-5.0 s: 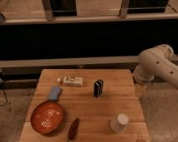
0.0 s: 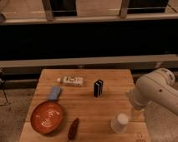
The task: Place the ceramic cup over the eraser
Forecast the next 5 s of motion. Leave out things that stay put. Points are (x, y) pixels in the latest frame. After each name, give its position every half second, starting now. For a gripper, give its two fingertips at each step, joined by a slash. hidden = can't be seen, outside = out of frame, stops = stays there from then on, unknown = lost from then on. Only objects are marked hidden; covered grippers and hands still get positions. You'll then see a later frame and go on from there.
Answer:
white cup: (120, 123) (120, 123) (120, 123) (120, 123) (120, 123) (120, 123) (120, 123) (119, 123) (119, 122) (118, 122) (117, 121)
robot's right gripper: (133, 125)/(123, 101) (131, 128)/(120, 104) (128, 130)/(117, 106) (125, 131)/(113, 108) (123, 133)/(111, 110) (122, 134)/(110, 112) (128, 139)/(116, 115) (128, 139)/(116, 116) (125, 132)/(119, 122) (122, 129)/(118, 122) (125, 135)/(114, 115)

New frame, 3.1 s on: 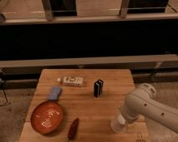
white cup: (120, 123) (119, 123) (118, 122) (118, 121) (117, 121) (116, 121) (116, 120) (116, 120) (118, 119) (121, 118) (130, 112)
robot's right gripper: (129, 139)/(116, 116) (127, 138)/(117, 117) (124, 131)/(120, 123) (122, 131)/(117, 121) (125, 135)/(113, 114) (123, 136)/(112, 114) (122, 136)/(111, 114) (119, 134)/(110, 116) (117, 127)/(115, 121) (120, 123)/(120, 122) (131, 116)/(130, 115)

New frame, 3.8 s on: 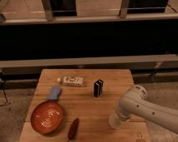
white cup: (117, 119) (119, 119) (126, 114) (131, 105) (131, 94) (122, 87) (110, 81) (103, 79) (99, 80) (98, 81) (98, 83)
robot's right gripper: (119, 130)/(113, 119) (117, 125)/(116, 123) (128, 119)/(127, 118) (133, 110)/(132, 109) (131, 98)/(131, 96) (123, 90)/(122, 89) (110, 85)/(109, 83) (102, 82)/(101, 81) (97, 82)/(96, 81) (96, 83)/(95, 82) (96, 85)/(95, 84)

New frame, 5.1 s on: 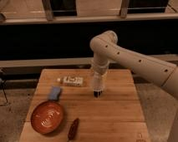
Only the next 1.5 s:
white cup: (98, 83) (97, 86) (96, 88) (97, 89)
robot's right gripper: (96, 85)/(95, 84) (97, 90)/(92, 86) (102, 95)/(88, 84) (102, 96)/(89, 84)

